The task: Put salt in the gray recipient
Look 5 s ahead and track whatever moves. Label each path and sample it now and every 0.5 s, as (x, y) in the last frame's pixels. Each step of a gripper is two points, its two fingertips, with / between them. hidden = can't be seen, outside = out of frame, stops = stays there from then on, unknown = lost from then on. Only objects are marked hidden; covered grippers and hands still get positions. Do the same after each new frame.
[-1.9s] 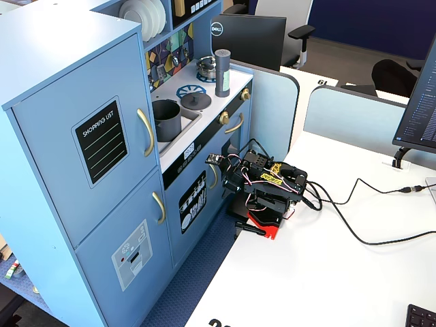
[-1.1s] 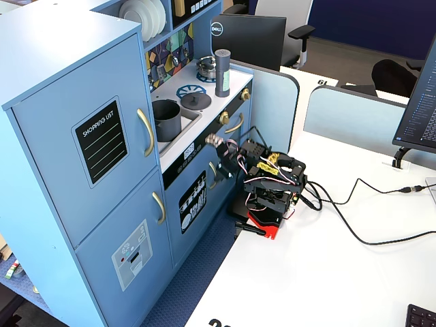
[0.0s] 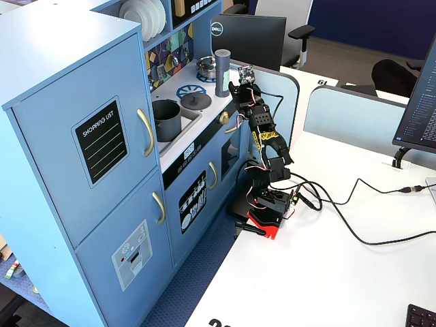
gray cylindrical salt shaker: (222, 73) (222, 73) (222, 73) (222, 73) (222, 73) (221, 72) (218, 69) (205, 59) (176, 67) (160, 79) (156, 86)
black robot gripper: (230, 82)/(238, 84) (214, 82)/(235, 79) (208, 77)/(230, 74) (206, 74)/(228, 72) (207, 71)/(226, 69) (208, 70)/(224, 68) (207, 66)/(222, 65) (194, 53)/(208, 56) (162, 59)/(174, 61) (149, 67)/(156, 75) (149, 72)/(151, 85)

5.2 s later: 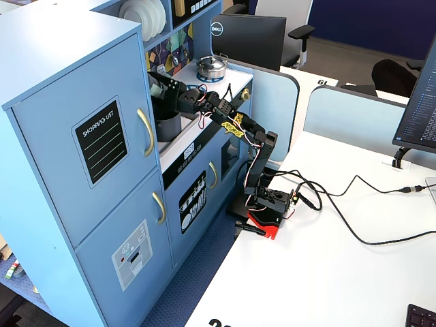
gray cylindrical salt shaker: (156, 87) (155, 89) (155, 91) (157, 91) (153, 90) (153, 91) (151, 90) (151, 87) (156, 82) (173, 75) (207, 63)
black robot gripper: (149, 72)/(149, 86) (150, 76)/(148, 89) (151, 80)/(147, 92) (157, 81)/(150, 93) (151, 80)/(145, 92) (151, 81)/(145, 93) (149, 80)/(143, 92) (147, 75)/(145, 88) (148, 68)/(150, 82) (162, 62)/(170, 72) (195, 56)/(210, 59)

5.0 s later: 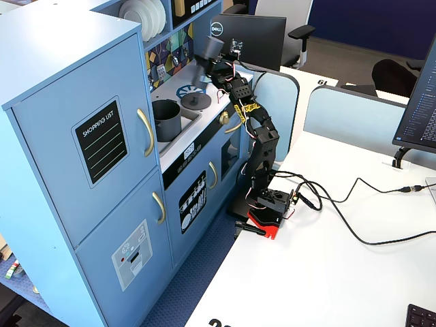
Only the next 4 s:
gray cylindrical salt shaker: (207, 63) (219, 67) (220, 72) (222, 72) stops
black robot gripper: (195, 56)/(210, 59) (206, 65)/(222, 63) (208, 70)/(223, 67) (210, 69)/(225, 68) (209, 75)/(230, 72) (226, 109)/(231, 108) (227, 138)/(230, 137) (225, 165)/(227, 164) (223, 192)/(225, 191)

